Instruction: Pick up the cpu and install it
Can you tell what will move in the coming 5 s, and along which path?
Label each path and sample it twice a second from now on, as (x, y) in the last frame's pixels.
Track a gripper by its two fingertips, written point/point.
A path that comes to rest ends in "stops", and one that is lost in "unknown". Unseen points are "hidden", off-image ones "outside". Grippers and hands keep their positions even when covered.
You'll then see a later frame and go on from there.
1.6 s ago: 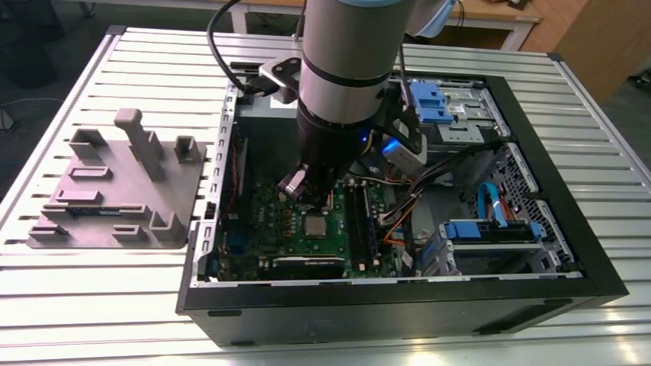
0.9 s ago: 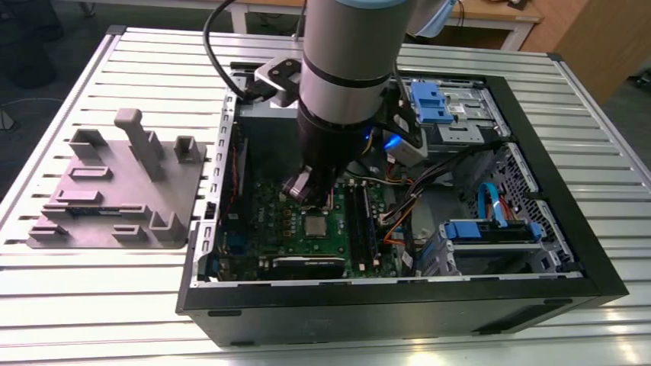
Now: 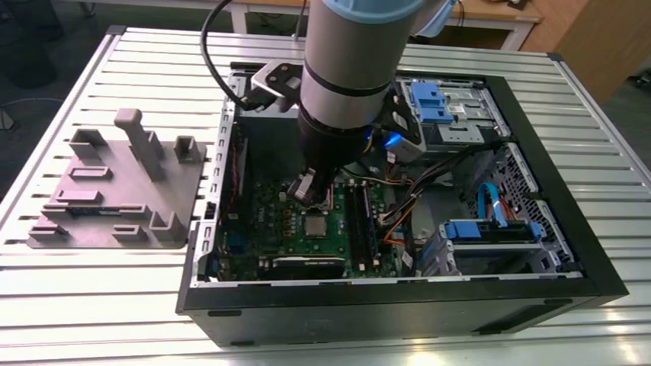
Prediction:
gripper: (319, 200)/(319, 200) (326, 201)/(326, 201) (338, 201)/(338, 202) (339, 194)/(339, 194) (341, 195)/(340, 195) (343, 195)/(343, 195) (344, 193)/(344, 194) (346, 189)/(346, 189) (349, 187)/(349, 188) stops

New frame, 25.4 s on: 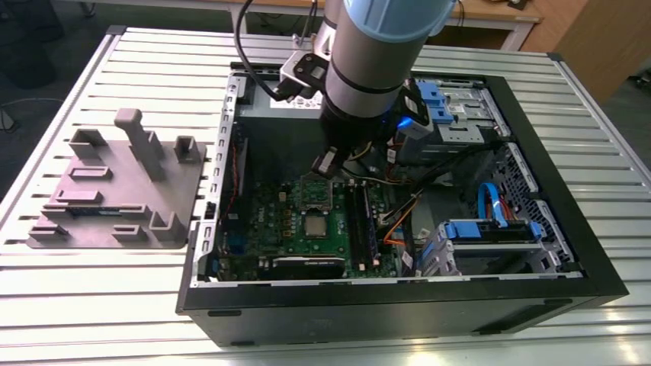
metal CPU socket retention plate: (315, 194) (315, 195) (315, 196) (315, 197) (315, 198) (315, 199) (315, 200) (315, 200) (315, 201) (315, 207) (315, 219)
gripper: (336, 168)/(336, 169) (335, 171)/(335, 172) (335, 176)/(335, 176) (335, 179)/(335, 179) (336, 182)/(335, 183) (336, 184)/(336, 184) (336, 184)/(336, 184) (336, 185)/(336, 185) (336, 187)/(336, 187) (336, 190)/(336, 190) (337, 193)/(336, 193)

